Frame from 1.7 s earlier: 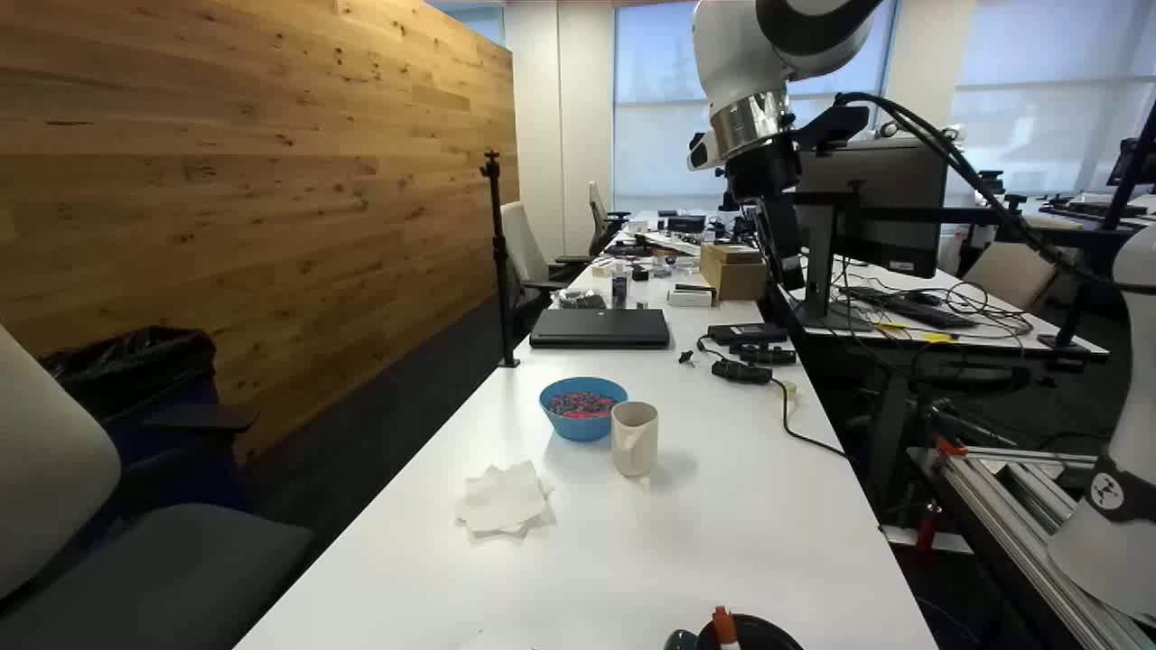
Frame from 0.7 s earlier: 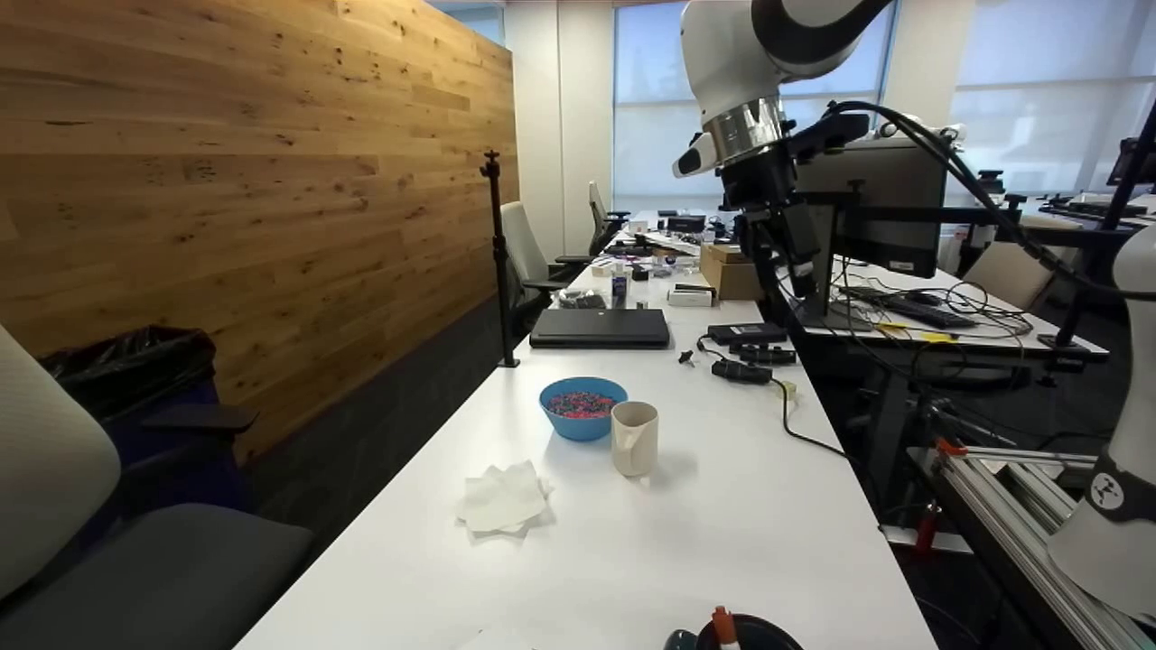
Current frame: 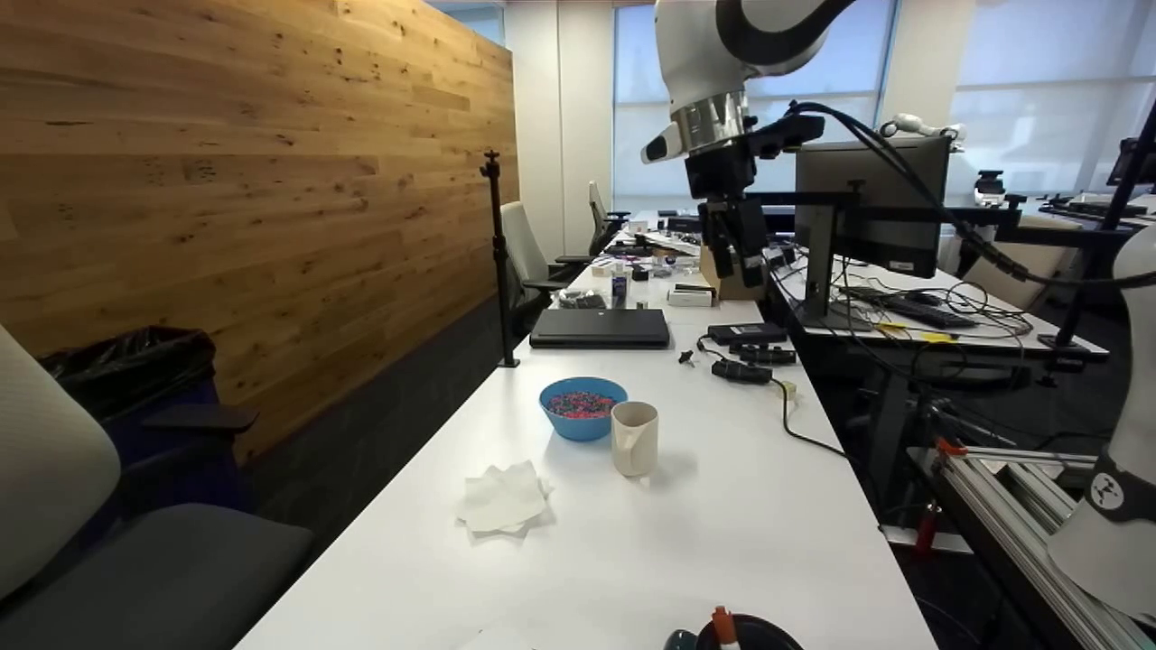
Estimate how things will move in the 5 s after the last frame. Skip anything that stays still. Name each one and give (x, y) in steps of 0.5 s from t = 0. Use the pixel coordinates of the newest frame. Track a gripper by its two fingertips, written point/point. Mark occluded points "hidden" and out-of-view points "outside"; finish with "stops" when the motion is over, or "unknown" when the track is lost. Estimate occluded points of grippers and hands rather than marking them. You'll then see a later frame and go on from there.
gripper: (728, 277)/(753, 286) (682, 277)/(703, 289) (666, 289)/(688, 304) (661, 294)/(681, 310) (657, 319)/(681, 339) (656, 332)/(682, 353) (656, 336)/(685, 357) (643, 347)/(653, 373) (590, 396)/(574, 433) (574, 433)/(550, 480) (579, 440)/(555, 489)

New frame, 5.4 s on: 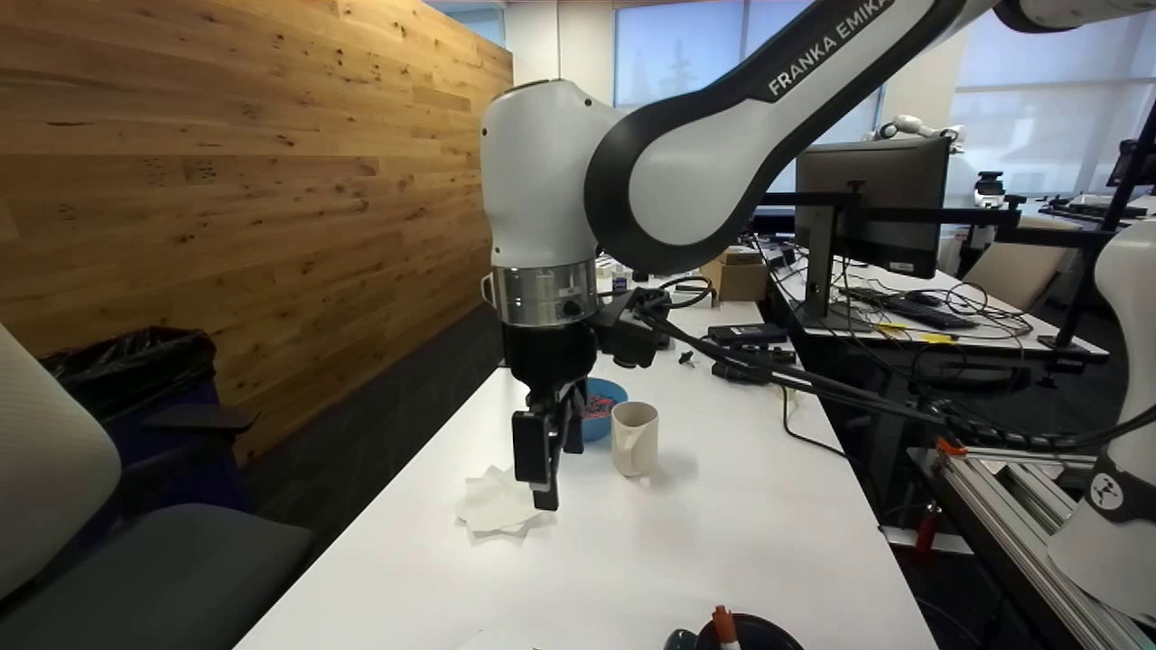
gripper: (573, 452)/(548, 504) (574, 469)/(545, 524) (577, 491)/(543, 552) (580, 511)/(543, 576) (581, 541)/(540, 614) (584, 561)/(536, 638) (587, 562)/(534, 637) (588, 563)/(535, 638) (589, 564)/(536, 639) (592, 570)/(540, 647) (596, 576)/outside

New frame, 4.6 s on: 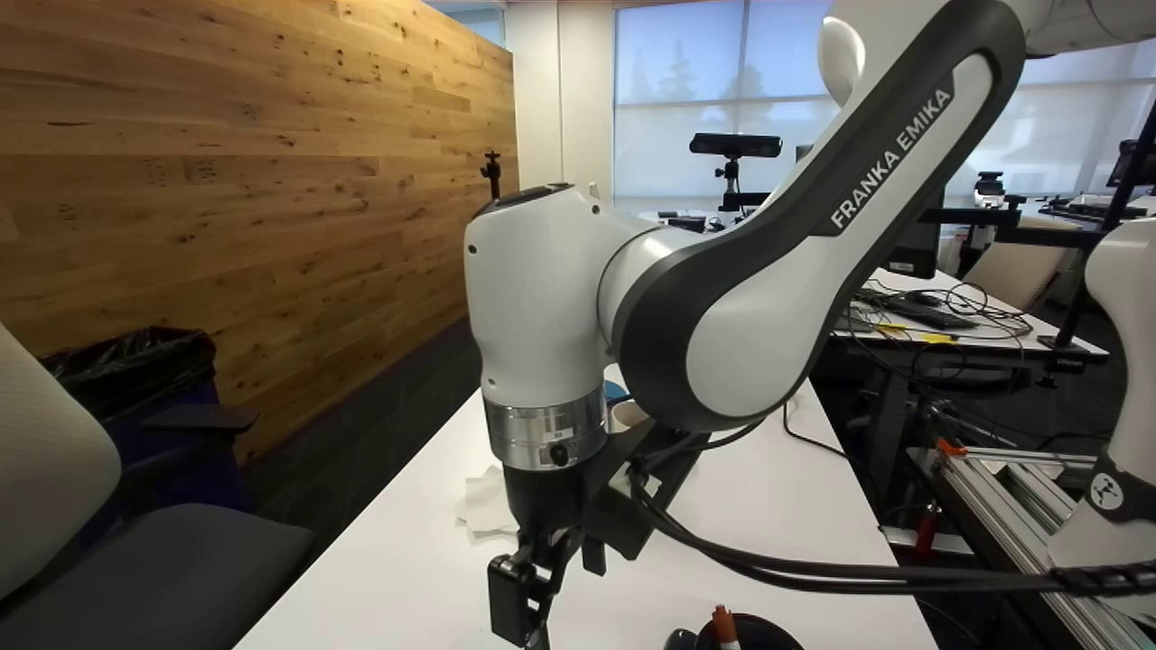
white paper napkin: (495, 645) (495, 645) (495, 645) (501, 645) (510, 645) (523, 645) stops
gripper: (593, 571)/(540, 648) (596, 576)/outside (597, 577)/outside (605, 576)/outside (608, 577)/outside (625, 575)/outside (633, 573)/(581, 648) (632, 568)/(579, 641) (630, 570)/(576, 643) (629, 573)/(575, 646) (622, 573)/(567, 645)

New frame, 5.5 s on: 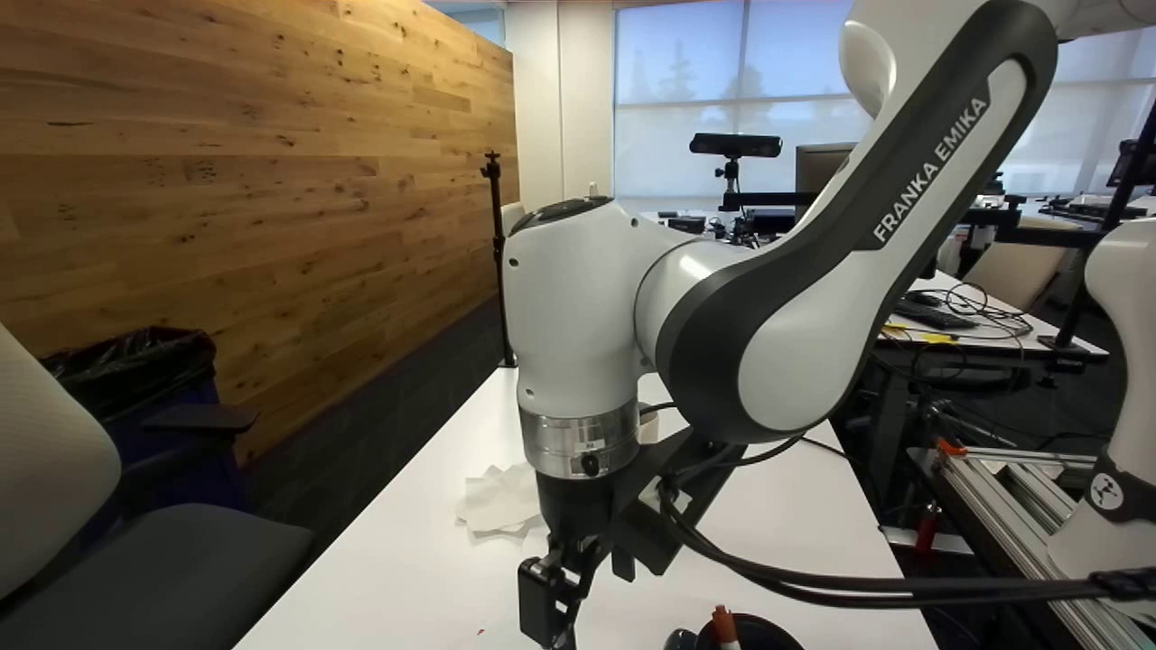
gripper: (622, 577)/(567, 648) (614, 581)/outside (613, 582)/outside (615, 587)/outside (614, 591)/outside (608, 603)/outside (594, 632)/outside (588, 643)/(584, 648) stops

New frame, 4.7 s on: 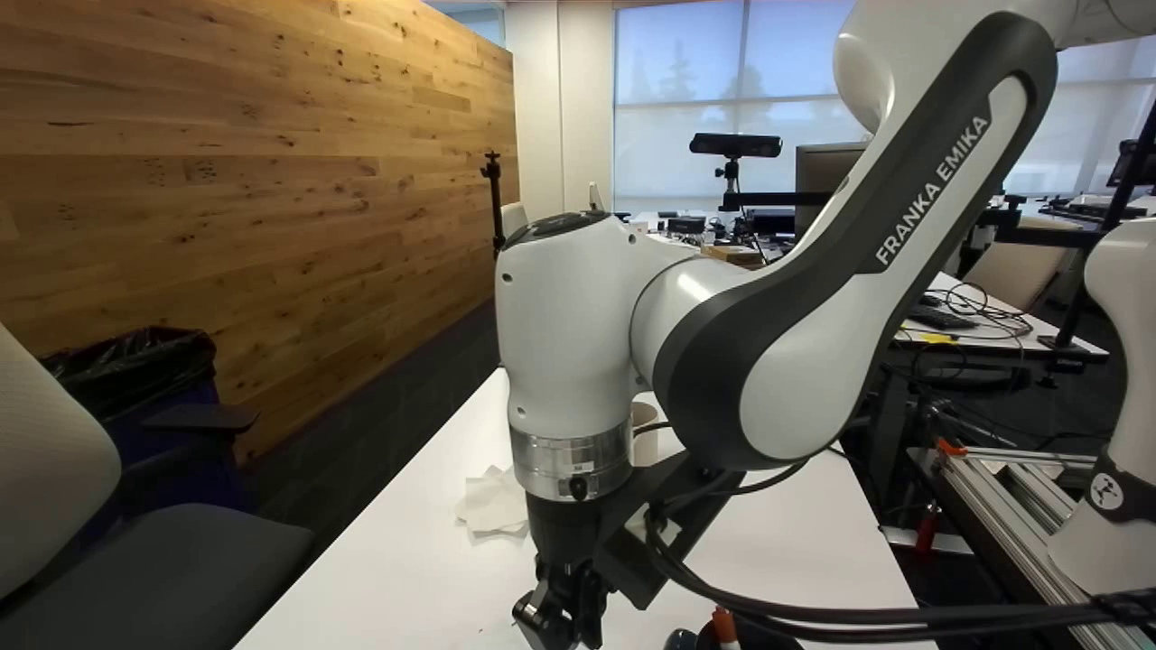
gripper: (588, 642)/(584, 647) (590, 641)/(586, 646) (591, 635)/(587, 639) (597, 615)/(593, 619) (592, 600)/(588, 604) (590, 586)/(577, 598) (600, 557)/(552, 598) (605, 541)/(540, 594) (598, 523)/(531, 574) (601, 508)/(539, 562) (604, 491)/(553, 549)

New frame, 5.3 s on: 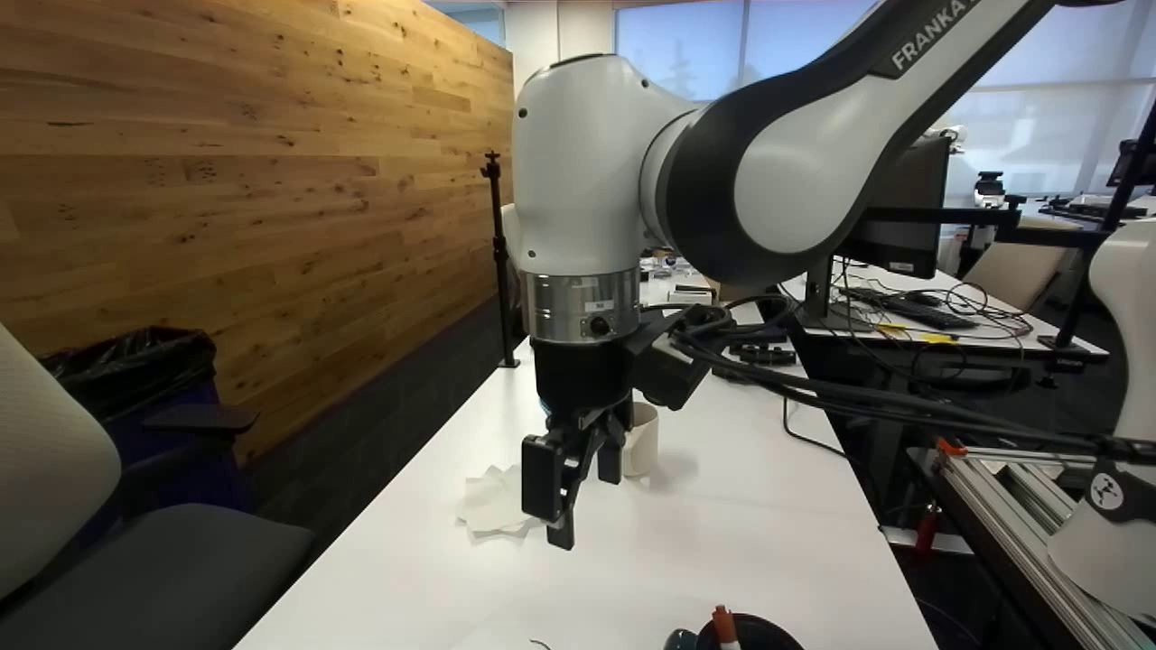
gripper: (607, 482)/(562, 540) (617, 472)/(581, 533) (624, 467)/(597, 529) (625, 467)/(602, 530) (627, 468)/(607, 531) (629, 468)/(610, 532) (629, 474)/(607, 538) (621, 504)/(589, 572) (598, 526)/(552, 595) (583, 550)/(531, 624) (585, 557)/(529, 634)

